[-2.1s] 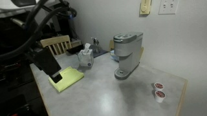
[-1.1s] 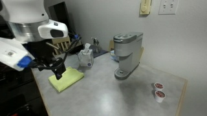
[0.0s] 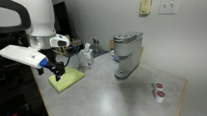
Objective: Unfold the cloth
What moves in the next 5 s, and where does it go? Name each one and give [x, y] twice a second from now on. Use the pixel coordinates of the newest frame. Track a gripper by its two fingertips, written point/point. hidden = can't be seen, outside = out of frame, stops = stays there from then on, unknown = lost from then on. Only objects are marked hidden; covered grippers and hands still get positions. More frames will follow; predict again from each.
gripper: [58, 80]/[43, 75] [54, 79]/[38, 75] [55, 78]/[41, 75] [56, 75]/[43, 73] [62, 70]/[52, 67] [62, 70]/[53, 67] [61, 70]/[52, 66] [65, 71]/[57, 69] [65, 71]/[58, 69] [63, 72]/[57, 69] [62, 73]/[57, 70]

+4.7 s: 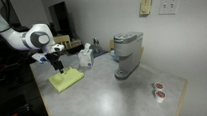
gripper: [62, 72]/[57, 70] [63, 74]/[58, 71] [65, 75]/[60, 72] [65, 75]/[60, 72] [65, 75]/[60, 73] [64, 76]/[62, 75] [63, 75]/[63, 75] [63, 75]/[63, 75] [63, 74]/[63, 74] [65, 72]/[65, 72] [65, 72]/[65, 72]

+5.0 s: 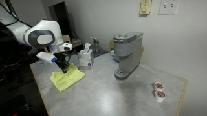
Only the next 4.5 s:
yellow-green cloth: [67, 78] [67, 78] [67, 78] [67, 79] [68, 80] [68, 80] [67, 81] [70, 84] [74, 88] [78, 91]
gripper: [65, 72]/[65, 72] [66, 72]/[65, 72] [66, 72]/[66, 72] [67, 74]/[67, 74] [68, 77]/[68, 76] [71, 79]/[70, 79] [74, 82]/[74, 82] [77, 83]/[76, 83] [87, 94]/[82, 92] [96, 98]/[81, 95]

